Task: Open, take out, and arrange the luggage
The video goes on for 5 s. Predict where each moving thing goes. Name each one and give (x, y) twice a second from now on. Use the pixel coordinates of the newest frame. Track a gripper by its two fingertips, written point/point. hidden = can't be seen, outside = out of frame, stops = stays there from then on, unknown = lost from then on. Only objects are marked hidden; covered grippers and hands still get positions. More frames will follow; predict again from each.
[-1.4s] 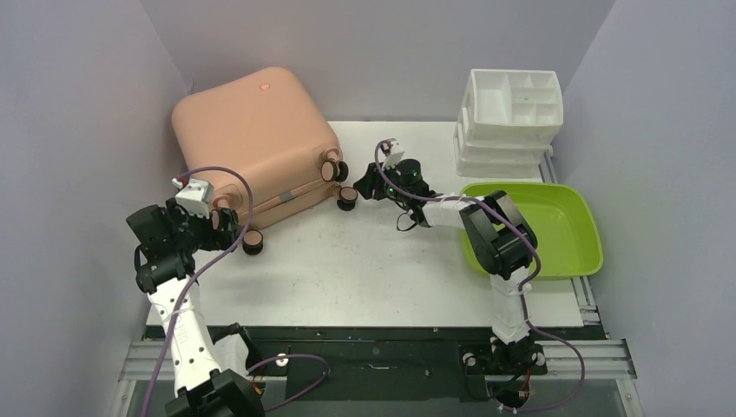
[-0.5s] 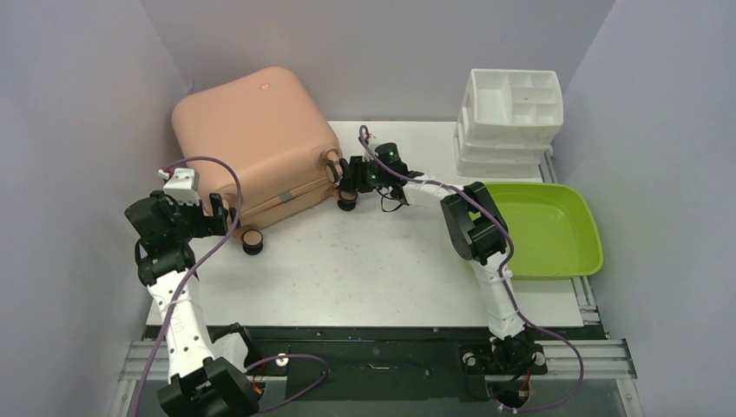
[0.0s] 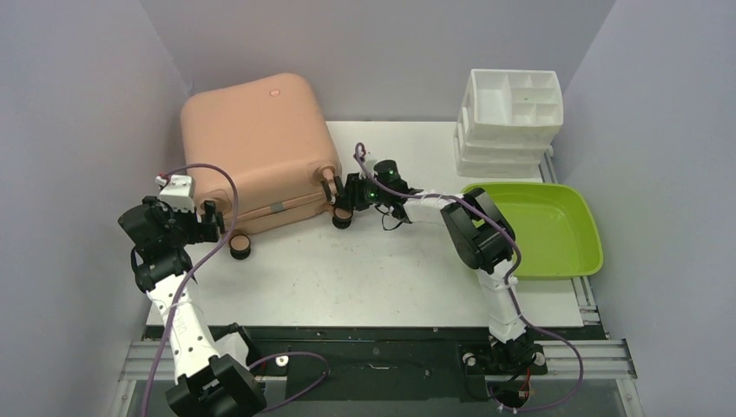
pink hard-shell suitcase: (260, 153) (266, 156) (271, 159) (275, 161) (275, 161) (275, 161) (276, 159) (277, 156) stops
left gripper: (209, 203)/(221, 226) (212, 202)/(226, 223) (214, 201)/(230, 221) (216, 201)/(234, 219) (217, 203)/(236, 220) (218, 205)/(237, 221) (219, 208)/(235, 225) (220, 211)/(233, 229) (222, 208)/(234, 228) (234, 180)/(250, 206) (238, 179)/(249, 209)
right gripper: (340, 179)/(339, 202) (358, 192)/(359, 211) (375, 205)/(380, 220) (367, 232)/(374, 244) (351, 218)/(361, 223) (337, 199)/(350, 196) (343, 190)/(355, 186) (350, 181)/(361, 177) (355, 174)/(366, 169) stops

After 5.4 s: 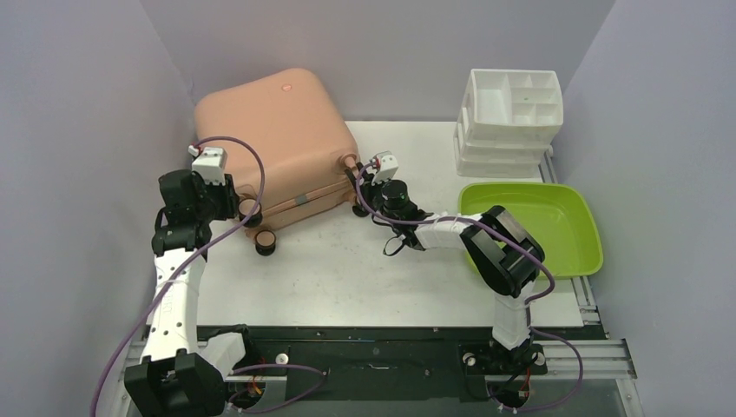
right gripper: (350, 172)/(361, 166) (346, 166)/(359, 159) (347, 179)/(357, 180) (347, 192)/(355, 202) (343, 195)/(351, 205) (348, 184)/(357, 193) (343, 172)/(353, 167) (342, 172)/(353, 166) (342, 172)/(353, 166) (347, 172)/(354, 174) (350, 163)/(356, 170)

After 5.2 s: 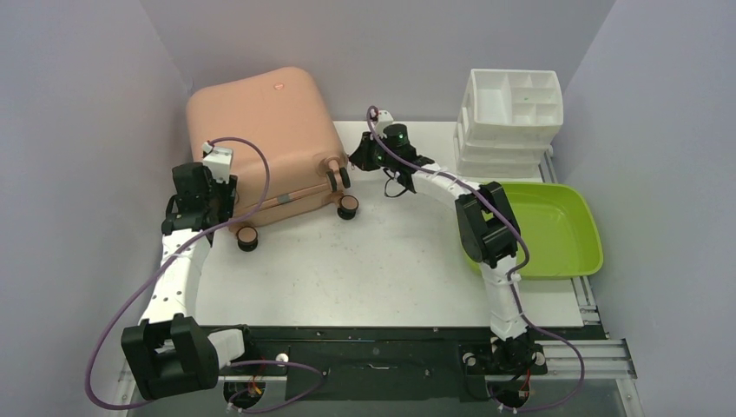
pink hard-shell suitcase: (265, 147) (265, 148) (267, 153) (277, 167) (282, 173) (281, 170) (280, 167) (279, 167) (279, 167) (282, 167) (312, 176)
left gripper: (235, 177)/(232, 213) (232, 180)/(229, 215) (229, 189)/(224, 220) (232, 213)/(223, 238) (227, 213)/(219, 237) (212, 192)/(211, 218) (197, 170)/(203, 199) (200, 121)/(218, 148) (222, 89)/(241, 117) (233, 73)/(253, 100) (294, 80)/(310, 106)
right gripper: (350, 157)/(355, 165) (341, 140)/(348, 150) (339, 138)/(346, 148) (350, 157)/(359, 168) (359, 164)/(368, 176) (360, 155)/(369, 168) (362, 146)/(370, 159) (378, 147)/(385, 159) (398, 164)/(407, 172) (406, 162)/(416, 170) (409, 176)/(419, 185)

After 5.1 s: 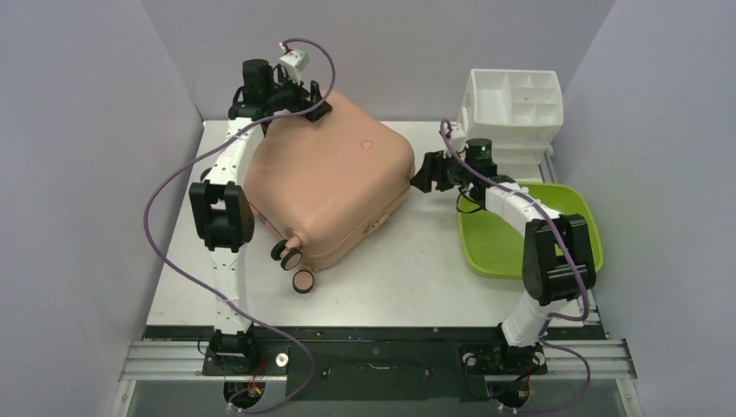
pink hard-shell suitcase: (322, 180) (322, 180) (294, 175) (267, 170) (253, 168) stops
left gripper: (315, 83)/(329, 108) (264, 125)/(271, 158) (251, 150)/(261, 179) (239, 176)/(251, 200) (231, 188)/(245, 211) (229, 191)/(244, 212) (230, 192)/(244, 213) (231, 194)/(246, 215) stops
right gripper: (411, 181)/(420, 190) (389, 204)/(400, 218) (356, 212)/(367, 226) (323, 221)/(333, 235) (299, 233)/(319, 225) (290, 235)/(321, 209) (294, 224)/(314, 207) (298, 219)/(308, 209) (295, 221)/(304, 212) (287, 218)/(303, 202) (281, 215)/(303, 195)

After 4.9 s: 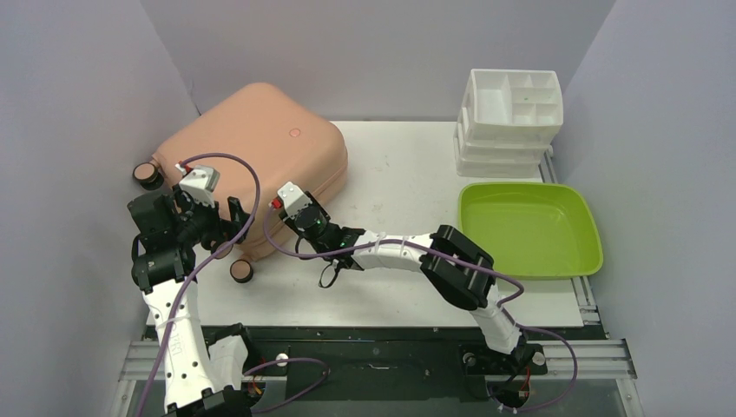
pink hard-shell suitcase: (253, 168) (253, 168) (253, 168) (254, 166) (254, 164) (254, 164) (254, 164) (254, 164) (250, 164) (249, 164) (276, 164)
left gripper: (232, 197)/(248, 218) (233, 203)/(250, 225) (236, 216)/(250, 241) (235, 222)/(244, 245) (233, 227)/(238, 249) (234, 209)/(243, 234) (234, 207)/(246, 232) (235, 206)/(248, 230) (235, 220)/(235, 242) (236, 248)/(231, 265) (234, 232)/(235, 251)
right gripper: (281, 215)/(302, 195) (284, 215)/(306, 196) (291, 218)/(302, 206) (303, 204)/(313, 194) (316, 189)/(323, 181) (318, 187)/(326, 178) (320, 184)/(327, 175) (324, 180)/(331, 170) (339, 166)/(341, 151) (346, 158)/(348, 144) (371, 171)/(375, 159)

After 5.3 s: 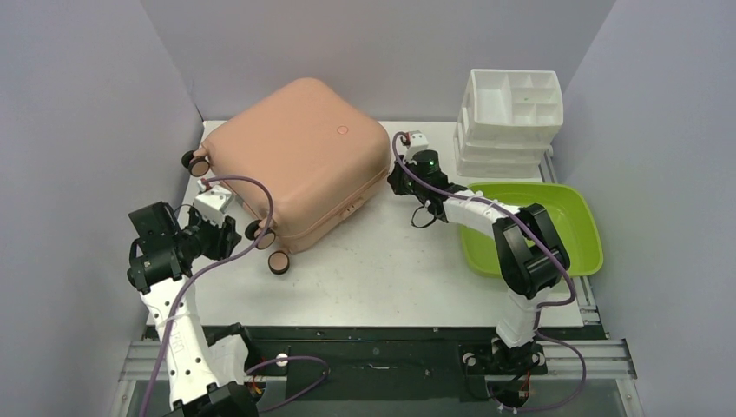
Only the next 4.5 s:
pink hard-shell suitcase: (296, 164) (299, 162) (300, 159) (300, 158) (300, 159) (301, 161) (295, 164) (287, 169) stops
left gripper: (232, 220)/(238, 241) (260, 221)/(267, 243) (266, 214)/(270, 238) (250, 200)/(252, 227) (235, 184)/(236, 214) (226, 167)/(230, 201) (238, 143)/(240, 176) (257, 117)/(255, 148) (277, 106)/(272, 136) (268, 152)/(271, 176)
right gripper: (389, 180)/(393, 169) (393, 162)/(397, 150) (394, 153)/(397, 142) (397, 113)/(402, 115) (391, 88)/(400, 101) (370, 103)/(382, 114) (340, 142)/(354, 152) (308, 190)/(322, 197) (300, 244)/(317, 250) (349, 244)/(364, 254)

